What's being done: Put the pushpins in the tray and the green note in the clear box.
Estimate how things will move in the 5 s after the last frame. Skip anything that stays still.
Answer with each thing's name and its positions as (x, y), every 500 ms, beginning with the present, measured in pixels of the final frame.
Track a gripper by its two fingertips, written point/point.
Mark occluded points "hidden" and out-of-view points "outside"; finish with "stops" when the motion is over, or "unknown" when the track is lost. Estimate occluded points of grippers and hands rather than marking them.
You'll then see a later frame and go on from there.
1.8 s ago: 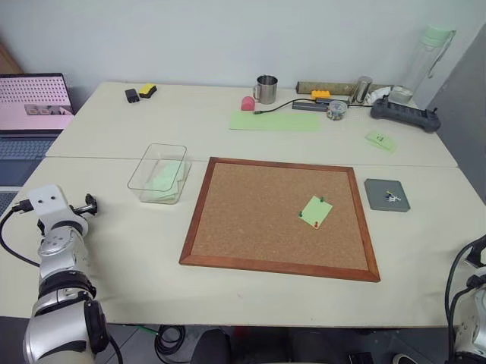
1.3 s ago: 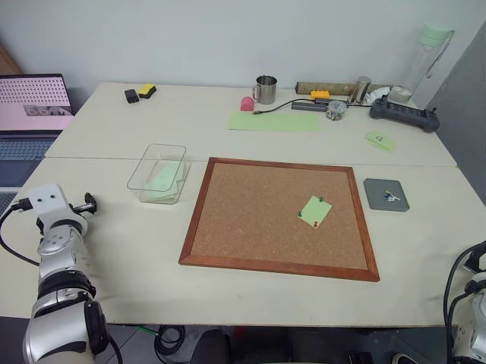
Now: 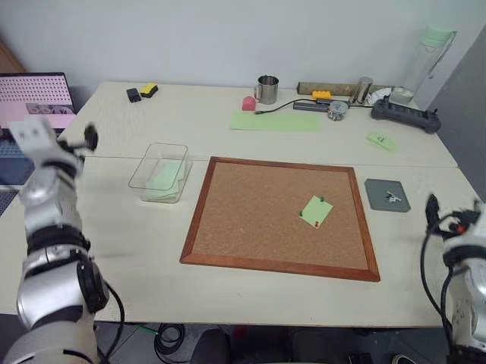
left gripper: (91, 124)/(42, 127) (207, 106)/(176, 90) (257, 200)/(245, 179) (263, 210)/(256, 198) (269, 220)/(267, 218) (269, 221)/(267, 218) (268, 221)/(267, 218) (267, 221)/(265, 219) stops
right gripper: (432, 194)/(478, 199) (407, 183)/(450, 180) (379, 195)/(417, 184) (352, 202)/(382, 188) (325, 209)/(348, 192) (314, 207)/(335, 191) (313, 202)/(324, 194) (315, 195)/(320, 191) (318, 188)/(320, 186) (360, 176)/(363, 174) (382, 175)/(392, 173)

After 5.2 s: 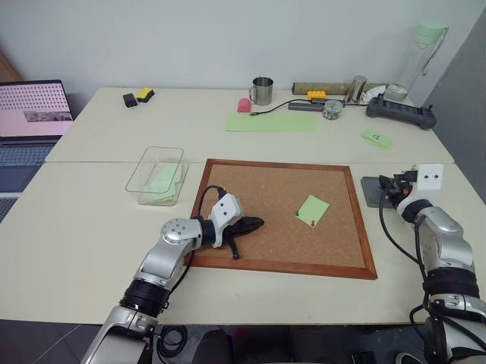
red pushpin: (313, 223) (313, 223) (313, 223) (312, 222) (312, 220) hidden hidden hidden hidden hidden (374, 187)
right gripper: (380, 177)/(395, 175) (332, 204)/(343, 197) (307, 223)/(314, 214) (309, 224)/(312, 220) (314, 215)/(316, 212) (335, 191)/(338, 188) (375, 177)/(378, 175) (380, 177)/(385, 175) (358, 187)/(368, 183) (324, 204)/(333, 196) (286, 215)/(294, 206)

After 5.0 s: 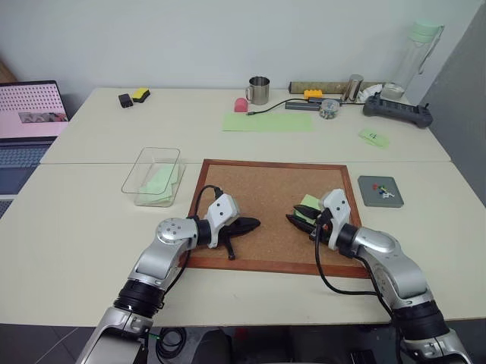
green paper note: (310, 210) (309, 210) (309, 209) (306, 204) (302, 198) (297, 195) (291, 191) (295, 189) (283, 185) stops
teal pushpin: (295, 213) (293, 213) (292, 213) (290, 213) (288, 212) (283, 212) (279, 211) (283, 209) (270, 208) stops
left gripper: (260, 223)/(259, 221) (260, 223)/(259, 221) (260, 223)/(258, 221) (263, 211)/(259, 208) (267, 196)/(260, 191) (276, 197)/(270, 193) (286, 198)/(279, 194) (282, 195)/(272, 190) (294, 190)/(286, 188) (295, 186)/(292, 184) (289, 188)/(287, 187)
right gripper: (286, 215)/(294, 206) (288, 214)/(293, 208) (289, 212)/(292, 210) (288, 213)/(290, 210) (286, 214)/(287, 210) (281, 213)/(282, 210) (276, 212)/(278, 209) (280, 209)/(282, 206) (268, 209)/(270, 206) stops

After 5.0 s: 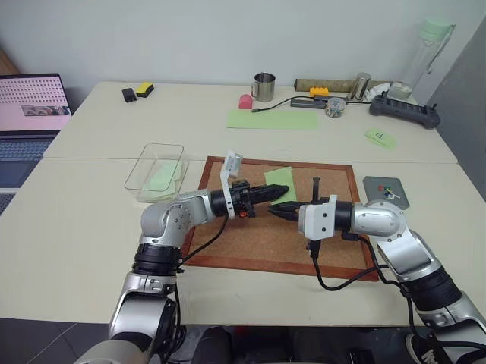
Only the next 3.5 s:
green paper note: (280, 186) (276, 190) (312, 176) (316, 185) (296, 169) (214, 141) (150, 156) (162, 173)
teal pushpin: (270, 209) (278, 206) hidden (390, 190) (387, 193) hidden hidden hidden
left gripper: (289, 188)/(287, 187) (284, 192)/(283, 190) (320, 178)/(318, 177) (323, 189)/(321, 187) (303, 171)/(301, 169) (221, 140)/(219, 139) (154, 148)/(142, 149) (163, 157)/(140, 158)
right gripper: (267, 209)/(269, 207) (276, 207)/(278, 203) (379, 169)/(382, 167) (385, 178)/(387, 174) (368, 178)/(384, 172) (328, 174)/(346, 157) (307, 168)/(324, 147) (307, 168)/(324, 148)

